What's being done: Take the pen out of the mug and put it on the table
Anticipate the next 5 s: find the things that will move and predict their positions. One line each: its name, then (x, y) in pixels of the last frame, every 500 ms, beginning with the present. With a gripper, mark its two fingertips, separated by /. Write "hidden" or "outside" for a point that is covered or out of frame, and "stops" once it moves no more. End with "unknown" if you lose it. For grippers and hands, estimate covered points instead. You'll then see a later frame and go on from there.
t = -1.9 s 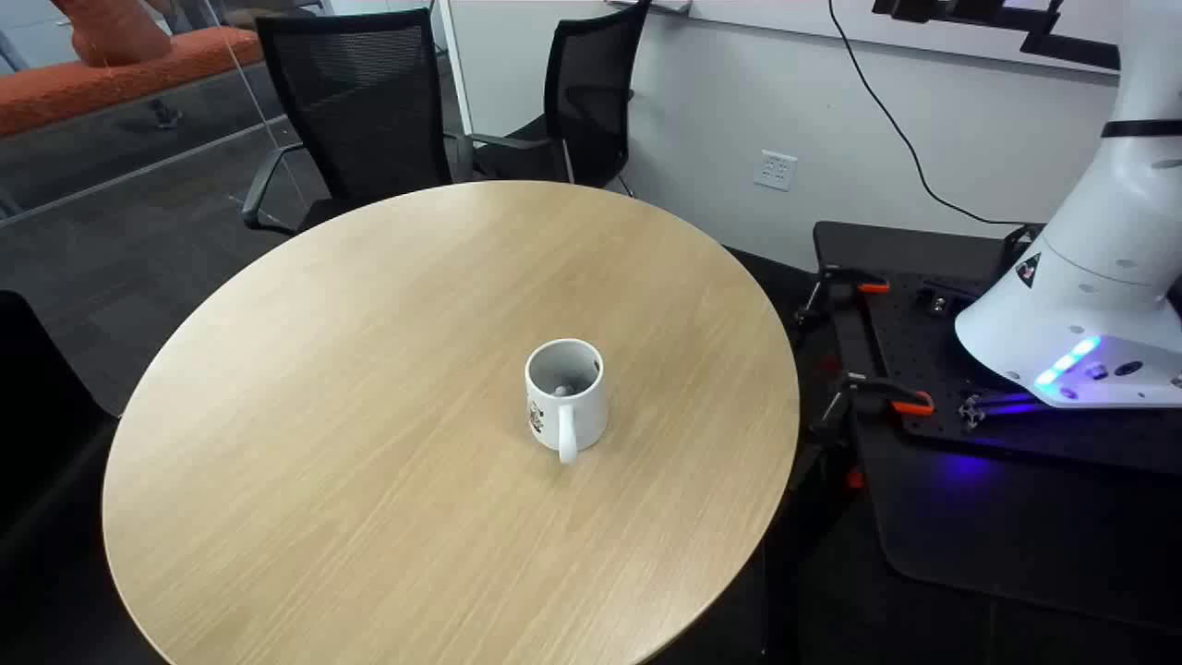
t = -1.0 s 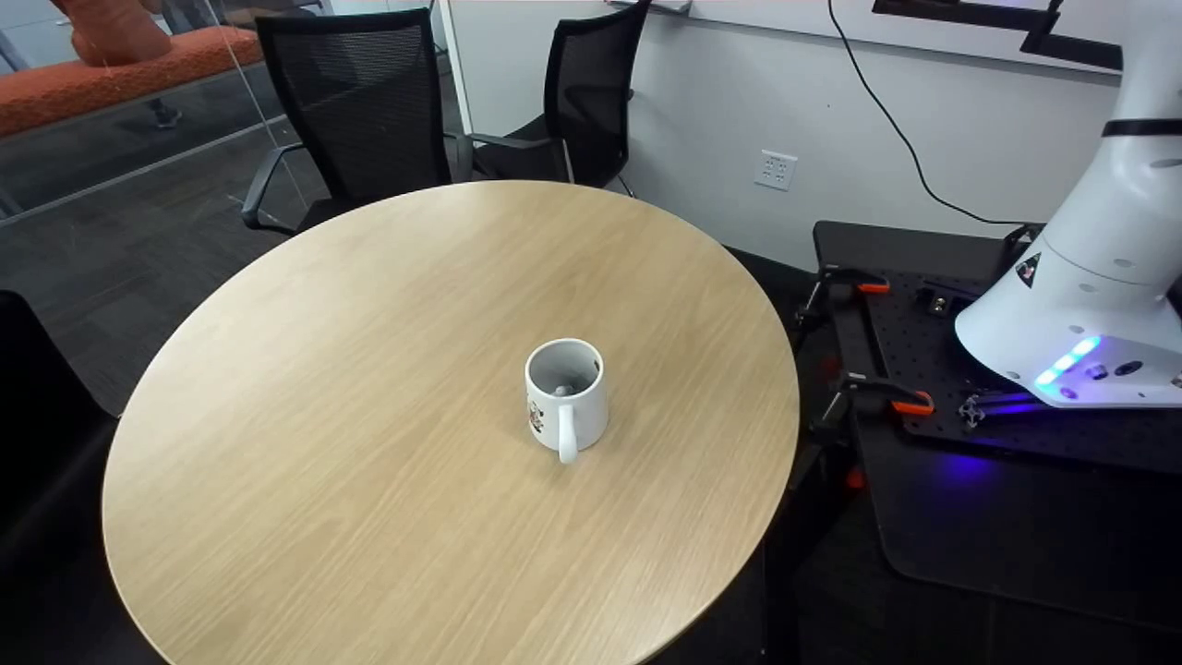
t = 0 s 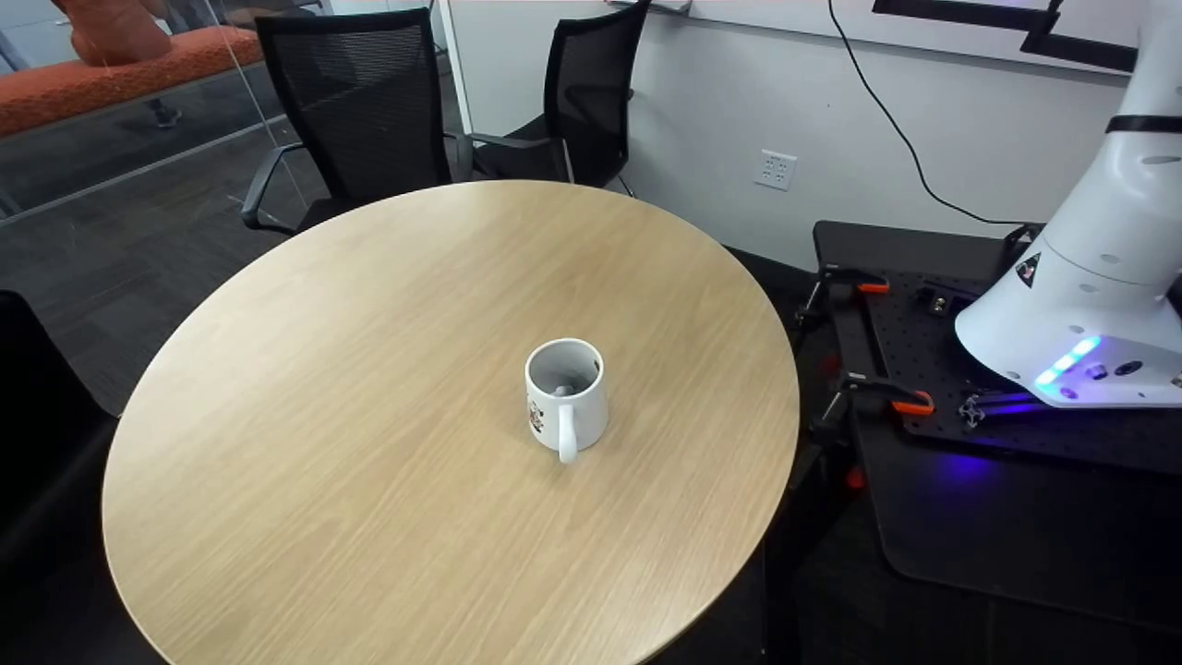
gripper: outside outside (636, 7)/outside (633, 18)/(655, 3) (622, 28)/outside (681, 41)/outside (661, 84)/(780, 24) (578, 124)/(671, 94) (574, 122)/(667, 93) (539, 171)/(630, 170) (519, 215)/(603, 229)

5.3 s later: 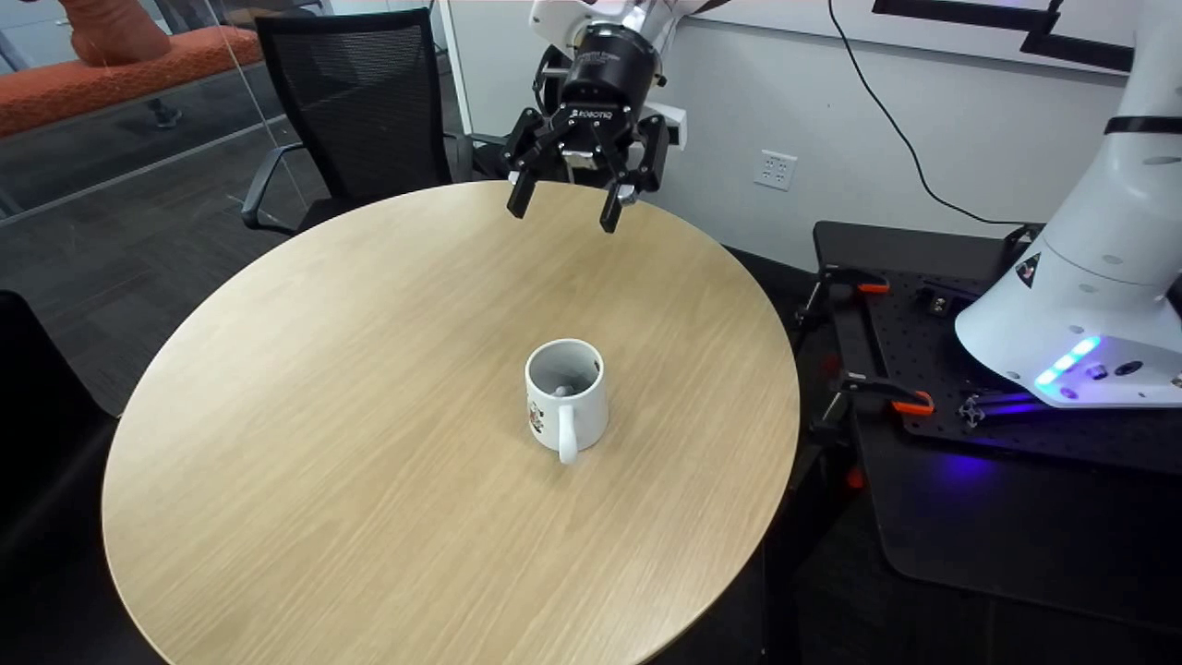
gripper: (518, 215)/(603, 230) (530, 222)/(615, 236) (525, 230)/(609, 249) (527, 260)/(609, 278) (528, 291)/(605, 308) (550, 314)/(588, 322) (555, 330)/(594, 336) (555, 343)/(584, 347) (550, 355)/(579, 358) (549, 374)/(578, 375) (550, 384)/(579, 385)

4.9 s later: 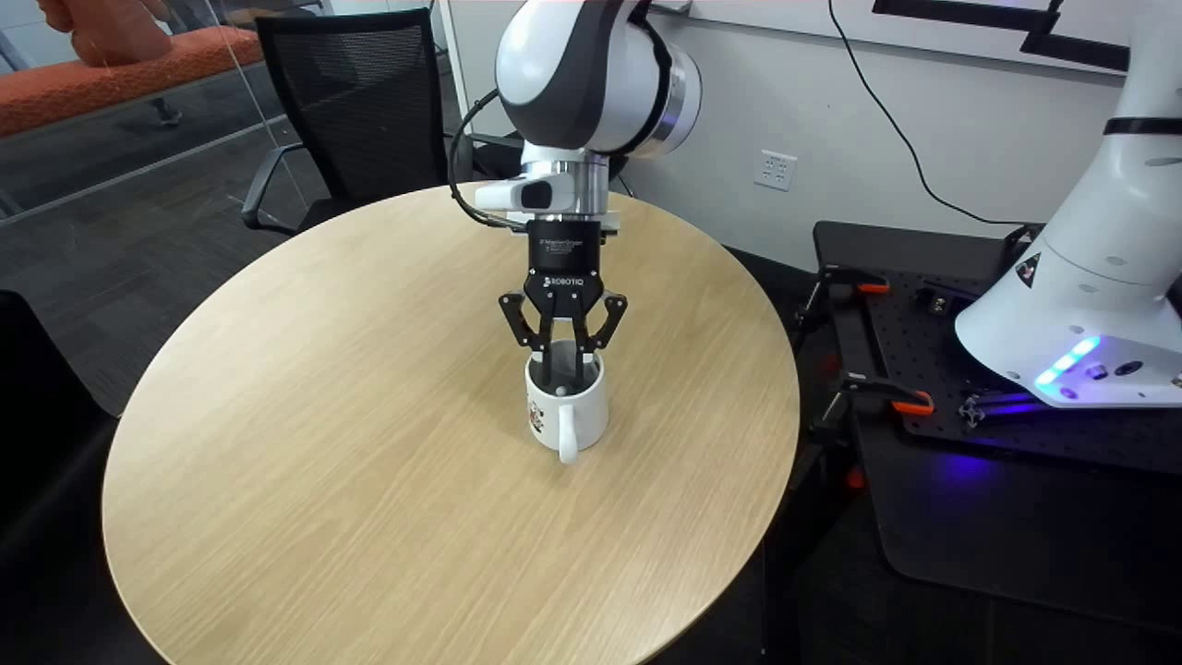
grey pen with green cap: (563, 401) (563, 401) (559, 397) (556, 363) (556, 299) (544, 221) (549, 174) (558, 172) (542, 178) (539, 182) (560, 184)
gripper: (549, 381)/(579, 382) (547, 391)/(577, 391) (555, 393)/(566, 393) (540, 365)/(551, 366) (545, 304)/(559, 305) (529, 200)/(542, 204) (520, 149)/(529, 153) (545, 157)/(553, 160) (512, 149)/(517, 155) (520, 176)/(521, 182) (540, 172)/(540, 178)

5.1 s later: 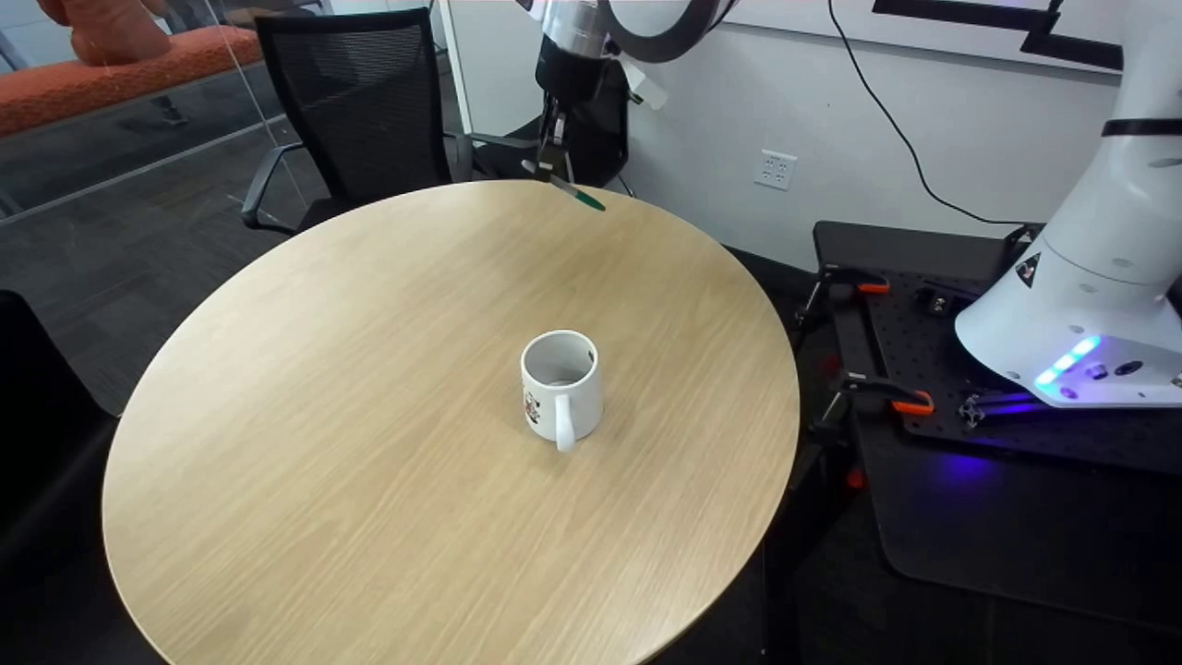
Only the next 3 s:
grey pen with green cap: (563, 185) (549, 192) (552, 222) (554, 247) (555, 268) (552, 278) (549, 287)
gripper: (540, 171)/(540, 177) (523, 180)/(523, 185) (527, 213)/(526, 218) (530, 236)/(529, 241) (531, 265)/(531, 270) (525, 262)/(523, 275) (519, 208)/(512, 241)

